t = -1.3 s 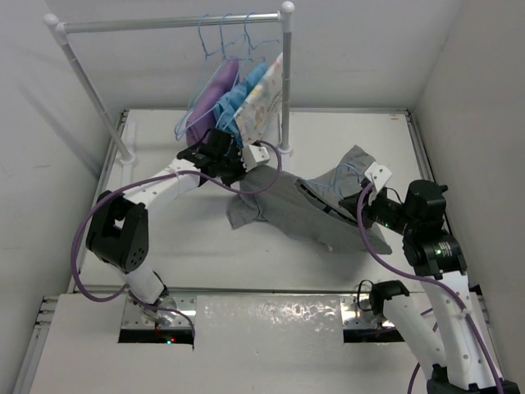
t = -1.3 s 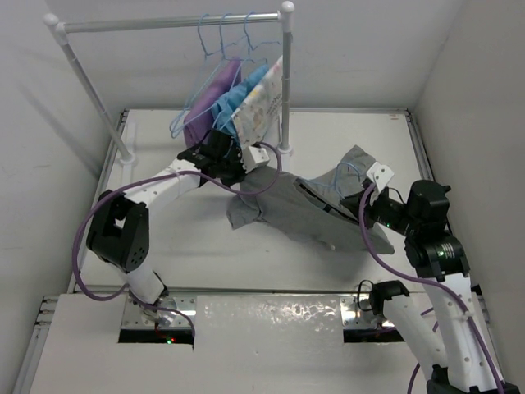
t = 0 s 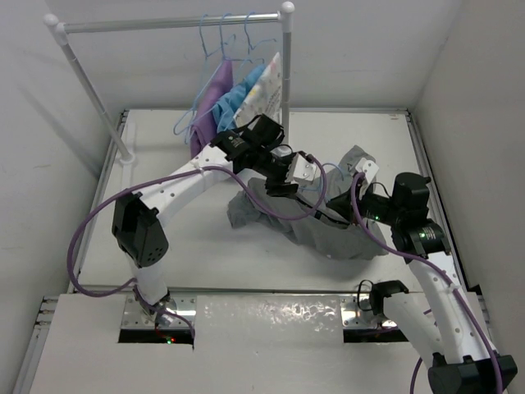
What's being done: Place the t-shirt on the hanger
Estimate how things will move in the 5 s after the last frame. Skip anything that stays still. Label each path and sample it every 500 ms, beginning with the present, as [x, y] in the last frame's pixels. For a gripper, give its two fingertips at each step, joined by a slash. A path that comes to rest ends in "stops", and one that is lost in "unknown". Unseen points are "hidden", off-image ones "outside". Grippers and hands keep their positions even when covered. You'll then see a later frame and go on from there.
gray t-shirt: [310, 209] [311, 209] [301, 209] [261, 212] [222, 215] [186, 213] [161, 183] [160, 150] [168, 145] [176, 150] [175, 152]
light blue wire hanger: [322, 190] [318, 185] [292, 185] [225, 185] [164, 181] [113, 170] [88, 126] [109, 67] [130, 55] [144, 66] [146, 73]
robot's left gripper: [302, 181]/[297, 198] [300, 197]/[299, 199] [272, 204]/[272, 206] [207, 196]/[208, 198] [143, 201]/[145, 202] [91, 206]/[93, 207] [88, 150]/[89, 151] [107, 91]/[109, 92] [128, 72]/[129, 73] [140, 94]/[147, 97] [121, 112]/[156, 128]
robot's right gripper: [327, 202]/[328, 201] [327, 201]/[328, 199] [335, 200]/[362, 183] [335, 195]/[364, 180] [333, 191]/[360, 176] [333, 189]/[361, 174] [335, 189]/[363, 174] [336, 188]/[365, 174] [335, 190]/[364, 176] [335, 191]/[364, 177] [331, 201]/[358, 191]

